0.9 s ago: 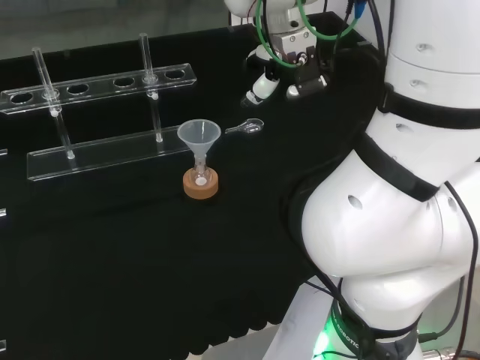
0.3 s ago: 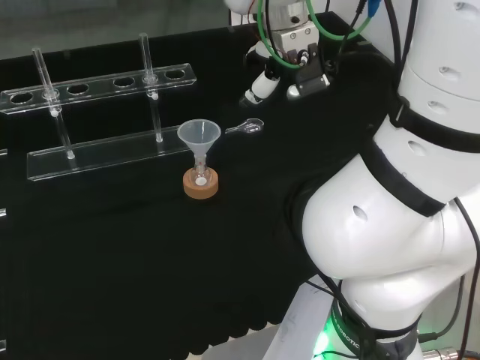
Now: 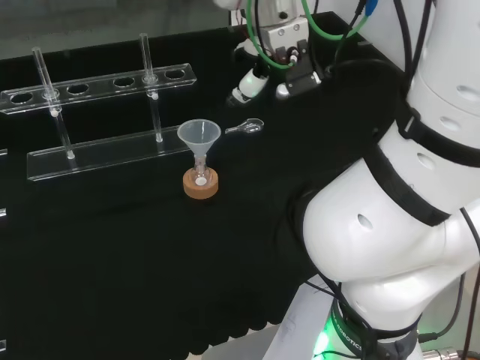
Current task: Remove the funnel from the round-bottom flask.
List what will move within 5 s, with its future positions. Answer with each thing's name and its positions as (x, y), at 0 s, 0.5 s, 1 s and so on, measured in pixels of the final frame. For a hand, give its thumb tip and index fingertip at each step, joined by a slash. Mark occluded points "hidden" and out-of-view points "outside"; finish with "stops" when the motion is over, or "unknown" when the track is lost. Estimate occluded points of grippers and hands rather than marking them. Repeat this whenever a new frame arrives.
white robot hand: (232, 101)/(235, 57) (205, 118)/(209, 71) (192, 128)/(197, 79) (185, 137)/(188, 91) (182, 145)/(182, 101) (182, 152)/(180, 110) (185, 158)/(182, 116) (189, 159)/(186, 121) (191, 157)/(187, 121) (192, 155)/(187, 120) (193, 152)/(187, 118)

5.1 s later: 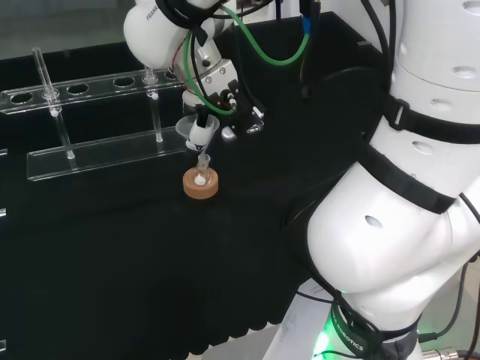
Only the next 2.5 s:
translucent plastic funnel: (199, 135) (195, 113) (191, 91) (187, 67) (185, 39) (184, 28)
white robot hand: (193, 151)/(187, 118) (188, 130)/(184, 95) (184, 108)/(180, 72) (179, 85)/(178, 47) (176, 57)/(177, 18) (175, 44)/(176, 6)

